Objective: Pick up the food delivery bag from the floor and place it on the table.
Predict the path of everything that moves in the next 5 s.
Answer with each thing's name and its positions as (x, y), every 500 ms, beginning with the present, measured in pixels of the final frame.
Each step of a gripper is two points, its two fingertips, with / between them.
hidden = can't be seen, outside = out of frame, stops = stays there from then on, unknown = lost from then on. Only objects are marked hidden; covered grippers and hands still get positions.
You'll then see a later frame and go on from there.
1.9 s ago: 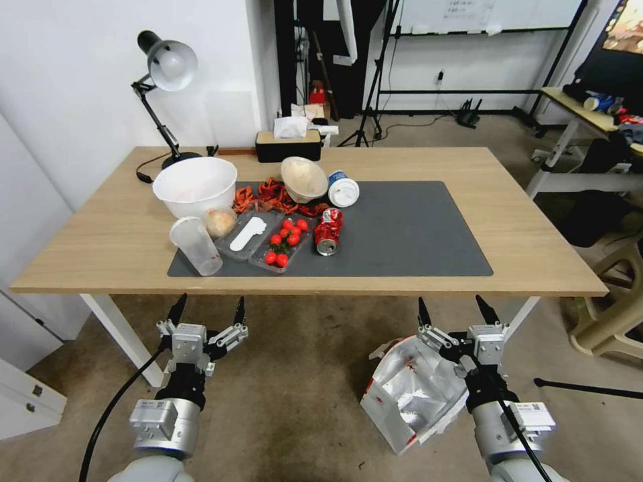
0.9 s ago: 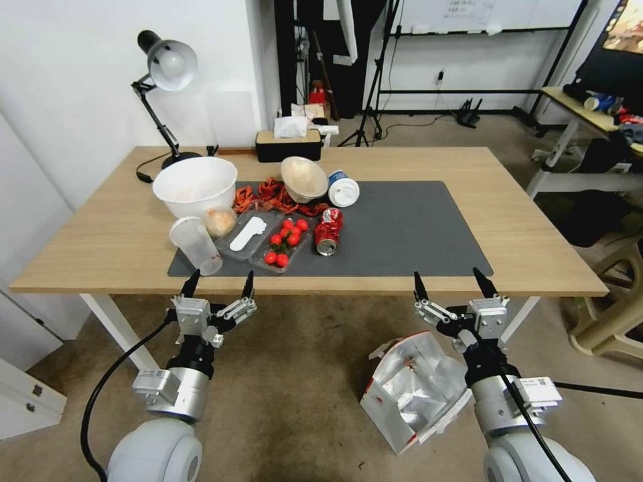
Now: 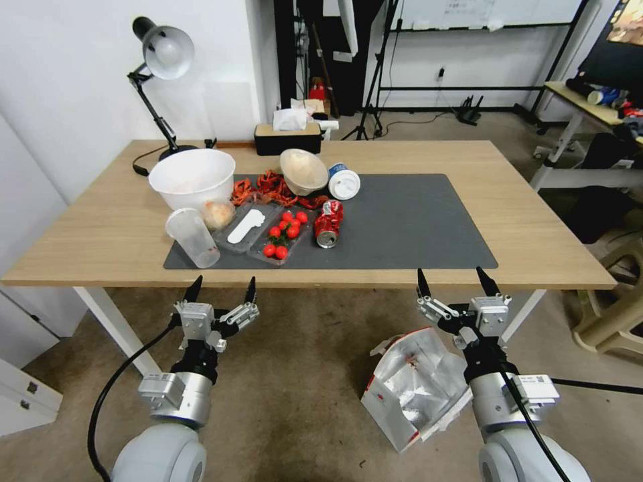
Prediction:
white and red delivery bag: (416, 390) (417, 387) (417, 385) (418, 383) (419, 380) (420, 377) (421, 374) (421, 372) (423, 369) (425, 366) (427, 363)
robot's left gripper: (204, 276)/(255, 278) (203, 279)/(253, 280) (205, 282)/(255, 283) (207, 285)/(256, 286) (209, 286)/(258, 288) (212, 288)/(259, 290) (212, 289)/(260, 290) (214, 286)/(262, 288) (216, 286)/(264, 289) (216, 285)/(263, 288) (212, 284)/(260, 286)
robot's right gripper: (477, 269)/(421, 270) (474, 273)/(418, 274) (472, 277)/(417, 277) (471, 276)/(416, 277) (471, 279)/(416, 280) (472, 281)/(417, 281) (473, 277)/(417, 278) stops

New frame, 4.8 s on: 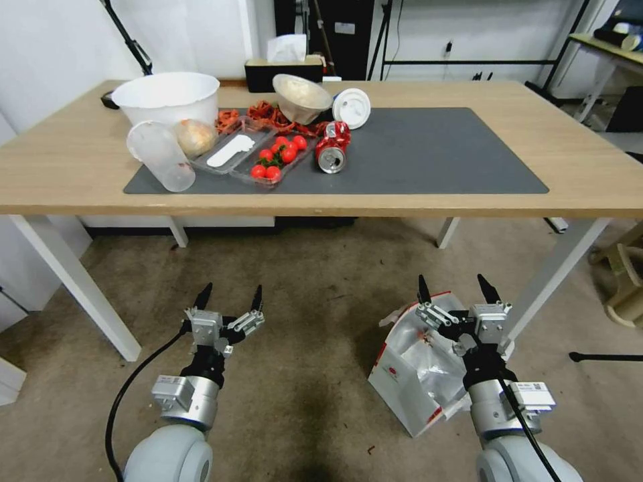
white and red delivery bag: (426, 364) (428, 361) (431, 358) (434, 355) (437, 352) (440, 348) stops
robot's right gripper: (479, 276)/(422, 277) (476, 277)/(420, 278) (479, 276)/(422, 277) (480, 275)/(423, 276) (480, 278)/(423, 278) (483, 275)/(426, 276) (486, 277)/(428, 277) (496, 279)/(438, 277) (547, 314)/(489, 297) (544, 350)/(495, 325) (527, 354)/(488, 328)

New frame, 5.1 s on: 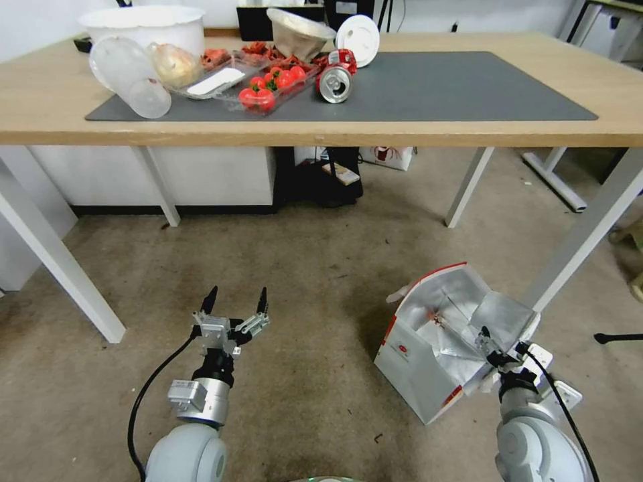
white and red delivery bag: (443, 344) (445, 344) (450, 345) (438, 344) (404, 339) (393, 371) (371, 389) (364, 393) (362, 394) (360, 395) (357, 399)
robot's left gripper: (219, 287)/(266, 288) (218, 285)/(265, 287) (217, 285)/(264, 287) (215, 284)/(262, 285) (214, 284)/(261, 285) (205, 283)/(253, 284) (201, 283)/(249, 283) (201, 283)/(249, 283) (204, 282)/(252, 283) (204, 284)/(252, 285) (199, 282)/(247, 282)
robot's right gripper: (522, 352)/(486, 328) (509, 350)/(495, 341) (504, 346)/(504, 346) (488, 323)/(488, 323) (447, 287)/(447, 287) (410, 309)/(410, 309) (387, 311)/(387, 311) (369, 314)/(369, 314) (369, 315)/(369, 316) (367, 318)/(367, 319) (365, 321)/(365, 321)

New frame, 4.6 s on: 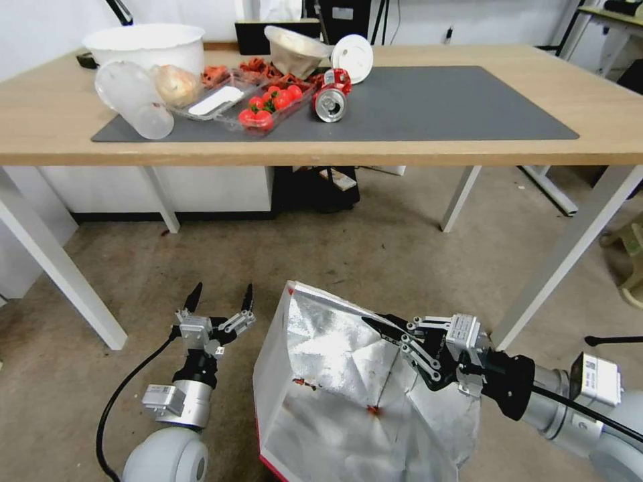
robot's left gripper: (204, 284)/(252, 285) (197, 281)/(246, 282) (193, 281)/(242, 282) (192, 282)/(241, 282) (193, 281)/(241, 281) (181, 279)/(230, 276) (180, 280)/(229, 277) (176, 280)/(226, 277) (174, 280)/(224, 277) (171, 280)/(221, 276) (166, 280)/(217, 275)
robot's right gripper: (367, 318)/(367, 319) (365, 322)/(365, 322) (364, 321)/(364, 321) (365, 319)/(365, 319) (368, 312)/(368, 312) (370, 306)/(370, 306) (369, 310)/(369, 310) (368, 312)/(368, 312) (370, 309)/(370, 309) stops

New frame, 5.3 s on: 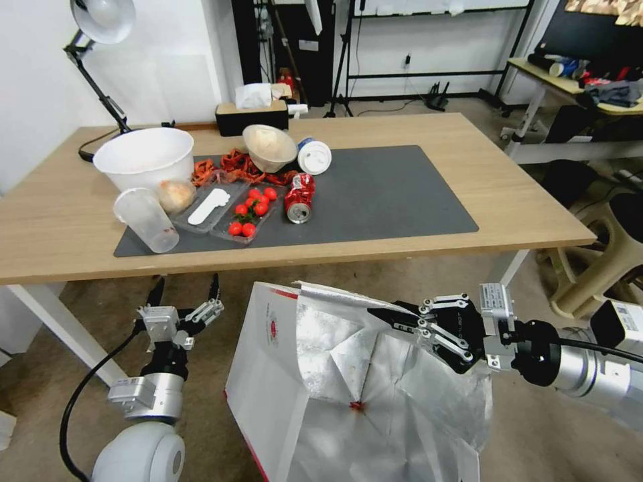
white and red delivery bag: (355, 393) (354, 391) (354, 390) (354, 389) (353, 387) (350, 378) (353, 300) (408, 212) (445, 182) (449, 176) (449, 171)
robot's left gripper: (166, 279)/(217, 274) (166, 279)/(218, 274) (166, 278)/(217, 274) (167, 278)/(218, 273) (171, 276)/(222, 272) (171, 273)/(222, 270) (178, 274)/(227, 271) (189, 274)/(237, 273) (200, 272)/(247, 273) (205, 274)/(252, 275) (208, 275)/(255, 276)
robot's right gripper: (373, 310)/(373, 310) (374, 306)/(374, 306) (375, 306)/(374, 306) (376, 303)/(375, 303) (376, 301)/(376, 301) (375, 297)/(375, 297) (388, 221)/(388, 222) (496, 126)/(496, 126) (531, 137)/(531, 137) (533, 158)/(533, 158) (534, 158)/(530, 153)

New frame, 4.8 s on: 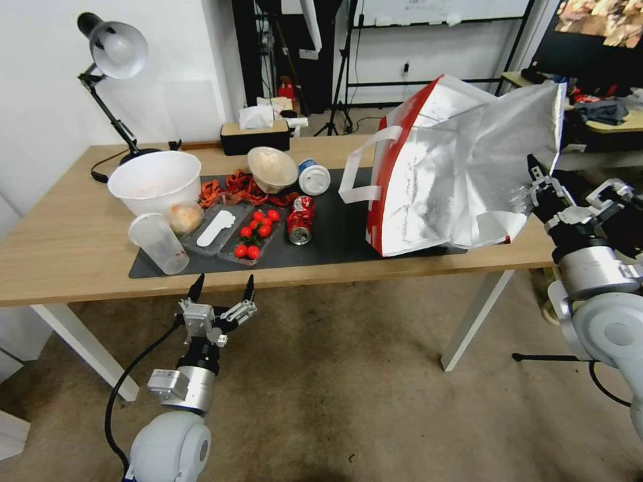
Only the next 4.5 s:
white and red delivery bag: (449, 174) (448, 167) (437, 163) (424, 161) stops
robot's left gripper: (206, 274)/(253, 275) (207, 273)/(254, 274) (207, 272)/(254, 273) (208, 274)/(255, 275) (203, 275)/(251, 276) (197, 273)/(245, 274) (193, 274)/(242, 275) (192, 275)/(240, 276) (185, 278)/(234, 278) (184, 279)/(233, 280)
robot's right gripper: (532, 158)/(531, 157) (542, 154)/(528, 141) (555, 154)/(529, 134) (560, 151)/(534, 131) (552, 165)/(508, 158) (511, 221)/(461, 222) (481, 250)/(436, 252) (476, 259)/(433, 261) stops

